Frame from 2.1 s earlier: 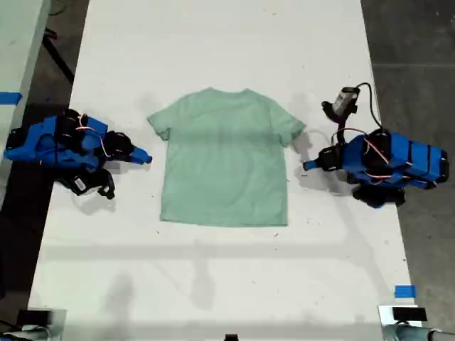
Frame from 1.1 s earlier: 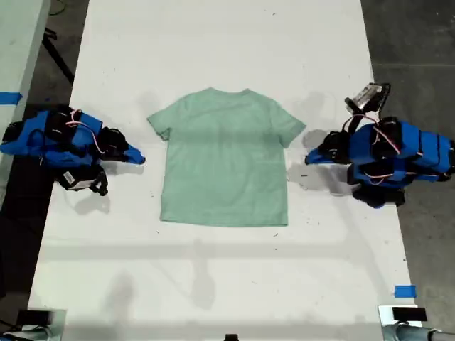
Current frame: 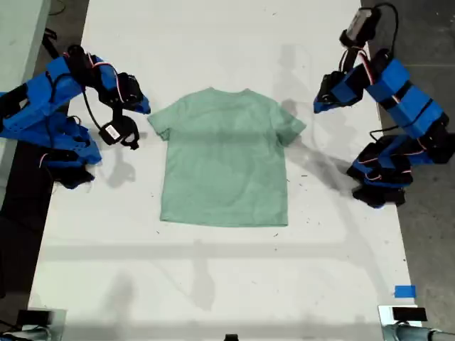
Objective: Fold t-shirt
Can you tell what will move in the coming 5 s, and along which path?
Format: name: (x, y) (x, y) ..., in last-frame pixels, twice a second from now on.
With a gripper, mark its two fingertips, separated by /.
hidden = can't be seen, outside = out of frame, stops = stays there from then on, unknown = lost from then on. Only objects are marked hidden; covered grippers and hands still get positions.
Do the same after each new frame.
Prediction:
robot's left gripper: (147, 112)/(147, 112) (146, 110)/(148, 109) (146, 111)/(148, 111) (146, 113)/(148, 112) (146, 113)/(148, 113) (146, 113)/(148, 113) (146, 113)/(148, 113) (146, 113)/(148, 113) (146, 113)/(148, 113) (148, 114)/(156, 114) (148, 118)/(159, 117)
robot's right gripper: (318, 109)/(318, 109) (320, 111)/(307, 109) (316, 120)/(303, 120) (312, 128)/(299, 128) (310, 125)/(309, 125) (310, 112)/(309, 112) (294, 104)/(294, 104) (248, 111)/(247, 111) (238, 130)/(233, 131) (253, 117)/(237, 118) (283, 87)/(271, 86)

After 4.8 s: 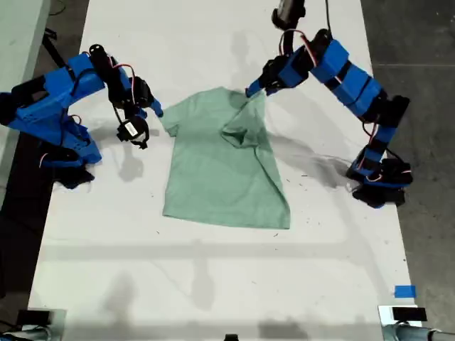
mint green t-shirt: (224, 160) (224, 160) (224, 160) (223, 160) (215, 154) (207, 149) stops
robot's left gripper: (148, 117)/(158, 116) (151, 114)/(162, 113) (159, 117)/(170, 116) (161, 116)/(164, 116) (150, 96)/(151, 96) (171, 85)/(171, 85) (206, 102)/(207, 102) (211, 107)/(224, 108) (185, 127)/(196, 132) (164, 157)/(174, 163) (164, 161)/(174, 166)
robot's right gripper: (267, 92)/(253, 91) (306, 101)/(296, 100) (312, 111)/(305, 110) (317, 115)/(310, 114) (319, 117)/(313, 116) (319, 121)/(313, 120) (319, 125)/(313, 124) (318, 126)/(312, 124) (305, 140)/(296, 139) (282, 162)/(270, 163) (267, 179)/(254, 183)

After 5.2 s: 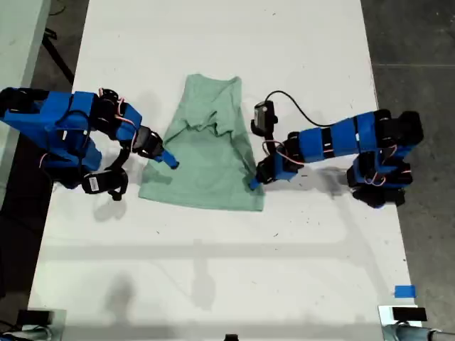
mint green t-shirt: (204, 147) (207, 146) (213, 149) (207, 151) (205, 151) (205, 151) (205, 151) (205, 151) (199, 153) (196, 155) (203, 157)
robot's left gripper: (163, 161)/(173, 166) (163, 162)/(173, 167) (163, 162)/(173, 167) (165, 162)/(174, 166) (165, 162)/(174, 167) (164, 164)/(173, 169) (148, 170)/(159, 173) (153, 178)/(164, 180) (153, 179)/(153, 179) (148, 170)/(149, 170) (181, 192)/(181, 192)
robot's right gripper: (265, 180)/(255, 184) (263, 182)/(263, 182) (267, 176)/(267, 176) (240, 184)/(239, 184) (227, 192)/(212, 193) (241, 165)/(224, 167) (271, 156)/(258, 158) (275, 155)/(263, 156) stops

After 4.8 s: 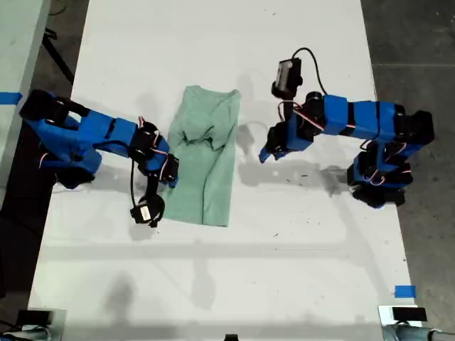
mint green t-shirt: (202, 156) (204, 158) (208, 157) (208, 157) (208, 157) (208, 157) (208, 157) (208, 157) (208, 170) (208, 171) (210, 149)
robot's left gripper: (170, 184)/(171, 184) (191, 198)/(191, 198) (178, 180)/(198, 190) (151, 175)/(170, 185) (155, 192)/(167, 197) (171, 204)/(183, 210) (178, 214)/(188, 219) (180, 217)/(181, 218) (177, 228)/(178, 229) (175, 210)/(176, 211) (187, 139)/(188, 139)
robot's right gripper: (276, 157)/(266, 157) (276, 160)/(266, 161) (276, 161)/(267, 162) (284, 162)/(275, 163) (270, 183)/(255, 184) (253, 197)/(237, 200) (248, 205)/(232, 208) (240, 212)/(239, 212) (242, 218)/(241, 218) (235, 200)/(235, 200) (237, 146)/(236, 146)

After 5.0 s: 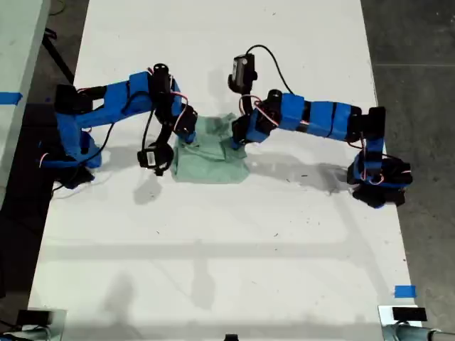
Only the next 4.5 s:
robot's left gripper: (187, 139)/(188, 139) (184, 126)/(193, 130) (149, 78)/(166, 78) (140, 131)/(142, 131) (141, 158)/(141, 158) (144, 159)/(144, 159) (144, 158)/(144, 158) (144, 158)/(144, 158) (145, 156)/(145, 156) (145, 155)/(147, 155)
robot's right gripper: (237, 146)/(236, 146) (241, 132)/(226, 134) (294, 88)/(278, 86) (319, 140)/(314, 138) (286, 144)/(285, 144) (224, 155)/(224, 155) (223, 139)/(223, 139) (252, 98)/(252, 98) (292, 155)/(292, 155) (310, 179)/(309, 179)

